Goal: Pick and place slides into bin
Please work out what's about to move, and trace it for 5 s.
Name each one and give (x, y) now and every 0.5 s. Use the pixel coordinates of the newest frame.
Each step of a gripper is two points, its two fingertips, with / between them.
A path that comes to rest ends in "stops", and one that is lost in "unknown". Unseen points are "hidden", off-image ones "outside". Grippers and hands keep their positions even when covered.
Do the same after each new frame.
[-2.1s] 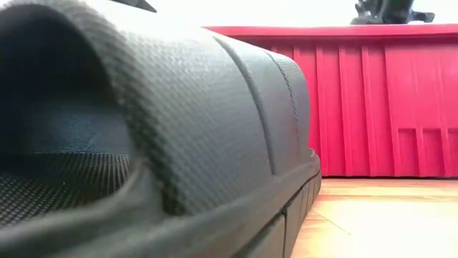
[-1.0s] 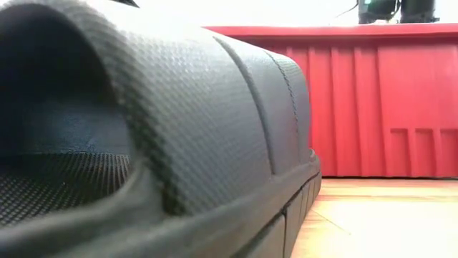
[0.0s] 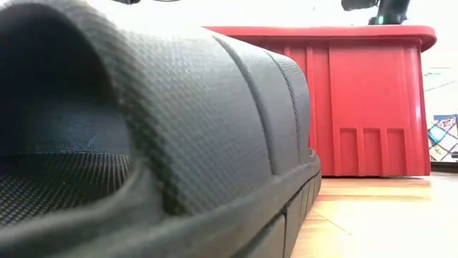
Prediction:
robot's left gripper: (148, 42)/(148, 41) (146, 37)/(146, 36) (147, 40)/(147, 39) (148, 40)/(148, 40) (148, 41)/(147, 40) (147, 42)/(146, 40) (145, 43)/(145, 42) (142, 45)/(142, 43) (134, 39)/(133, 37) (131, 42)/(130, 40) (131, 42)/(130, 40)
robot's right gripper: (360, 91)/(360, 91) (353, 3)/(353, 3) outside (400, 7)/(400, 7) (393, 53)/(393, 53) (370, 61)/(370, 61) outside outside outside outside outside

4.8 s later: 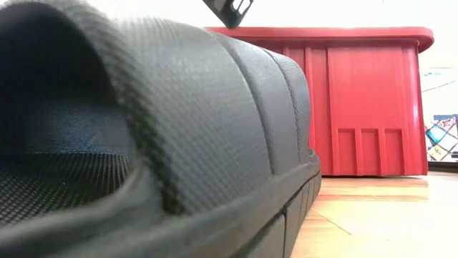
black slide sandal: (150, 136) (150, 136) (150, 136) (150, 136) (150, 136) (160, 126) (210, 72) (260, 19) hidden hidden hidden
robot's left gripper: (131, 42)/(130, 40) (131, 41)/(131, 40) (134, 37)/(133, 35) (133, 38)/(132, 37) (132, 39)/(132, 38) (132, 39)/(132, 38) (132, 39)/(132, 38) (135, 36)/(134, 35) (139, 29)/(138, 28) (150, 11)/(150, 10) (148, 24)/(148, 23)
robot's right gripper: outside (157, 42)/(157, 42) (202, 69)/(202, 69) (188, 47)/(186, 84) (171, 49)/(172, 118) (101, 54)/(106, 107) (107, 27)/(107, 30) outside outside (321, 35)/(321, 35) (318, 75)/(318, 75)

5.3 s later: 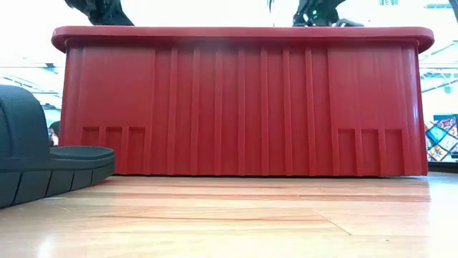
robot's left gripper: (143, 36)/(143, 36) (143, 41)/(143, 40) (143, 40)/(143, 39) (143, 40)/(143, 39) (143, 38)/(143, 37) (143, 38)/(143, 37) (143, 38)/(143, 37) (144, 38)/(144, 37) outside outside outside
robot's right gripper: (322, 94)/(322, 94) (325, 111)/(325, 112) (327, 122)/(327, 122) (326, 124)/(323, 128) (311, 111)/(308, 113) (304, 109)/(302, 111) (306, 113)/(306, 114) (304, 99)/(303, 101) outside outside outside

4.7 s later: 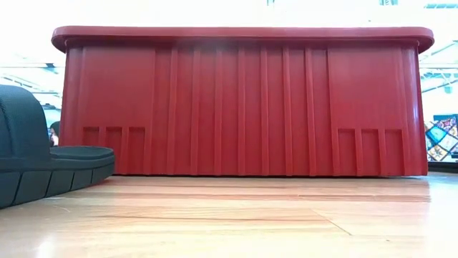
black slide sandal: (40, 154) (40, 154) (40, 154) (40, 155) (37, 153) hidden hidden (195, 1) hidden hidden hidden
robot's left gripper: outside outside outside outside outside outside outside outside outside (234, 27)/(234, 27) (252, 69)/(252, 69)

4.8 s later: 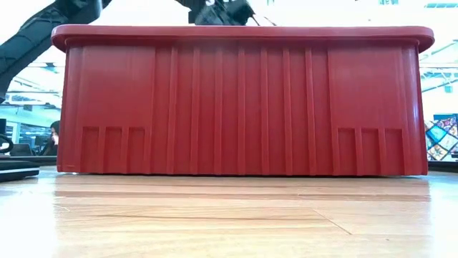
robot's left gripper: (244, 48)/(244, 48) (261, 91)/(261, 91) (266, 107)/(266, 107) (272, 107)/(268, 107) (271, 95)/(266, 97) (244, 26)/(238, 24) outside outside outside outside outside

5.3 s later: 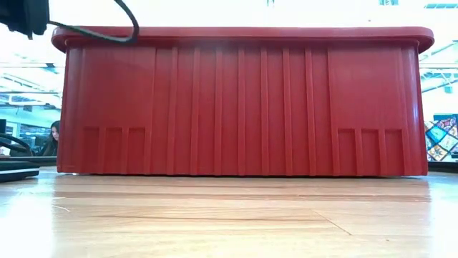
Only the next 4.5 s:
black sandal with white stripe: (16, 171) (14, 171) (15, 171) (15, 171) (15, 171) (15, 171) (16, 168) (43, 100) (118, 1) hidden

